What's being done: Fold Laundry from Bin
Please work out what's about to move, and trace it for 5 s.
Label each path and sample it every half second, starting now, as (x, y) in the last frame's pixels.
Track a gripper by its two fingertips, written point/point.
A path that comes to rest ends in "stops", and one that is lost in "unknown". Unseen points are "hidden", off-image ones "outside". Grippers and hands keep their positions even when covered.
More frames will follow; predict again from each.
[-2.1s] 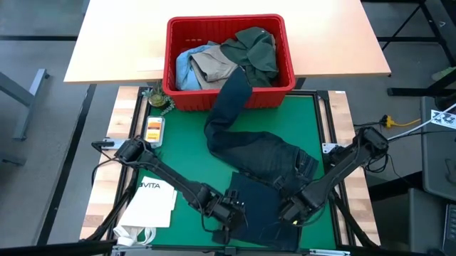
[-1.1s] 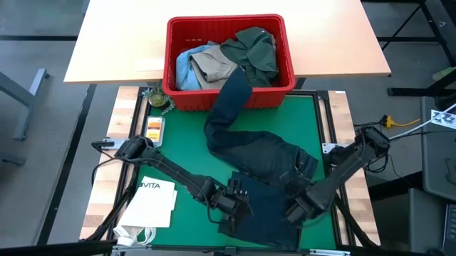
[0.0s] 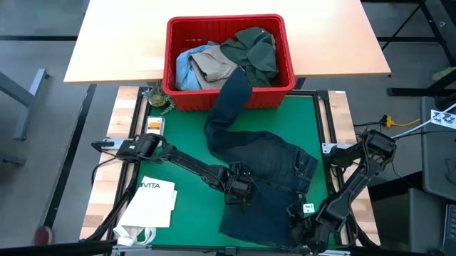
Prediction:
dark blue jeans: (259, 171) (262, 174) (264, 174) (266, 174) stops
left gripper: (246, 198)/(244, 201) (246, 196)/(244, 200) (247, 197)/(245, 200) (249, 197)/(247, 201) (250, 198)/(247, 203) (247, 209)/(241, 218) (250, 214)/(243, 225) (246, 184)/(241, 197) (234, 136)/(234, 152) (226, 98)/(228, 115) (228, 101)/(230, 113)
right gripper: (291, 230)/(294, 232) (294, 231)/(298, 233) (295, 226)/(298, 228) (295, 220)/(298, 223) (295, 217)/(298, 220) (299, 226)/(303, 229) (301, 233)/(305, 235) (297, 229)/(301, 231) (290, 220)/(293, 222) (283, 212)/(286, 215) (281, 211)/(284, 214)

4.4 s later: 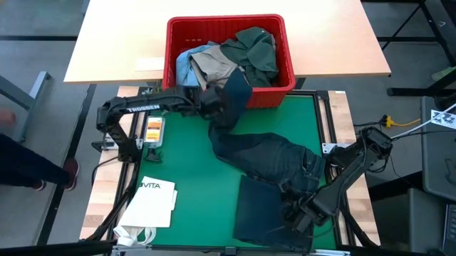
left gripper: (225, 97)/(228, 116) (227, 100)/(229, 113) (229, 103)/(231, 111) (228, 104)/(229, 107) (223, 106)/(223, 109) (228, 112)/(228, 115) (231, 114)/(231, 117) (231, 115)/(231, 118) (231, 116)/(231, 120) stops
right gripper: (284, 213)/(286, 215) (282, 211)/(284, 214) (280, 210)/(282, 213) (277, 207)/(280, 210) (277, 199)/(280, 203) (279, 148)/(278, 156) (261, 120)/(258, 132) (246, 121)/(239, 133) (244, 117)/(233, 129) stops

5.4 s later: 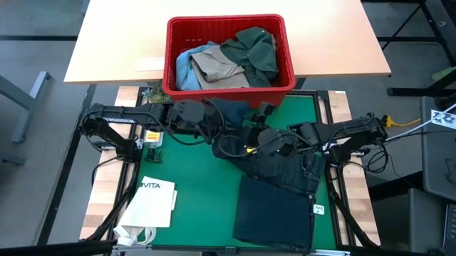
dark blue jeans: (269, 176) (269, 177) (269, 177) (269, 177) (269, 177) (269, 177) (269, 177) (270, 180) (273, 188) stops
left gripper: (231, 120)/(231, 124) (231, 125)/(231, 129) (232, 127)/(232, 130) (232, 126)/(232, 129) (232, 126)/(232, 129) (231, 126)/(231, 130) (229, 126)/(229, 132) (223, 125)/(222, 138) (209, 133)/(211, 143) (217, 147)/(217, 157) (223, 145)/(222, 155)
right gripper: (242, 119)/(237, 133) (240, 124)/(240, 138) (254, 125)/(254, 139) (242, 137)/(241, 152) (243, 128)/(235, 142) (241, 128)/(236, 137) (239, 131)/(237, 135) (241, 137)/(241, 140) (255, 144)/(255, 147) (259, 146)/(259, 150) (259, 146)/(259, 150)

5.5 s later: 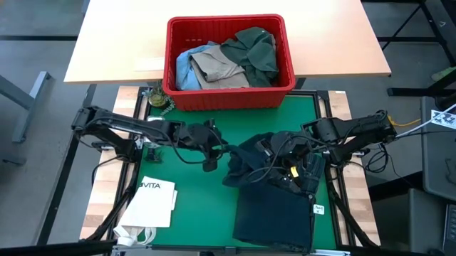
dark blue jeans: (274, 190) (272, 187) (268, 182) (259, 177) (255, 175) (255, 176) (253, 176) stops
left gripper: (228, 143)/(226, 152) (217, 144)/(217, 148) (196, 139)/(196, 142) (165, 123)/(165, 126) (151, 120)/(151, 123) (150, 125)/(150, 128) stops
right gripper: (259, 146)/(259, 150) (255, 143)/(256, 146) (249, 137)/(249, 140) (218, 118)/(218, 121) (202, 108)/(203, 114) (199, 104)/(201, 114) (209, 99)/(211, 112) (231, 112)/(232, 126) (224, 130)/(226, 142) (219, 128)/(220, 135) (215, 118)/(216, 122)

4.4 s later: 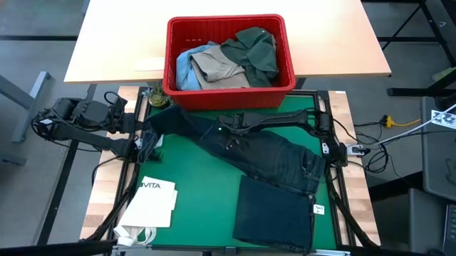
left gripper: (150, 125)/(150, 128) (150, 125)/(150, 128) (152, 126)/(152, 129) (171, 132)/(171, 135) (183, 138)/(183, 141) (183, 140)/(183, 143) stops
right gripper: (220, 131)/(222, 139) (215, 118)/(216, 122) (215, 116)/(216, 119) (214, 114)/(215, 118) (214, 116)/(216, 122) (209, 119)/(211, 127) (204, 123)/(207, 132) (204, 119)/(206, 124) (204, 120)/(206, 126) (206, 122)/(208, 129) (208, 119)/(211, 128)

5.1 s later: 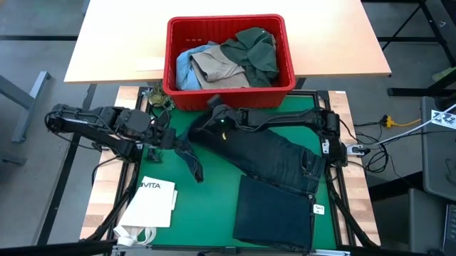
left gripper: (183, 142)/(182, 145) (190, 144)/(189, 147) (207, 140)/(207, 142) (226, 134)/(226, 137) (234, 132)/(234, 135) (238, 132)/(238, 134) (237, 132)/(237, 135) (235, 132)/(235, 135) (234, 132)/(234, 135) (234, 131)/(234, 136) (232, 124)/(232, 137)
right gripper: (209, 119)/(212, 128) (224, 119)/(227, 130) (240, 123)/(243, 135) (256, 128)/(258, 140) (256, 130)/(258, 142) (251, 133)/(253, 144) (249, 138)/(252, 147) (250, 142)/(252, 148) (250, 144)/(252, 148) (251, 140)/(252, 146) (251, 137)/(252, 145)

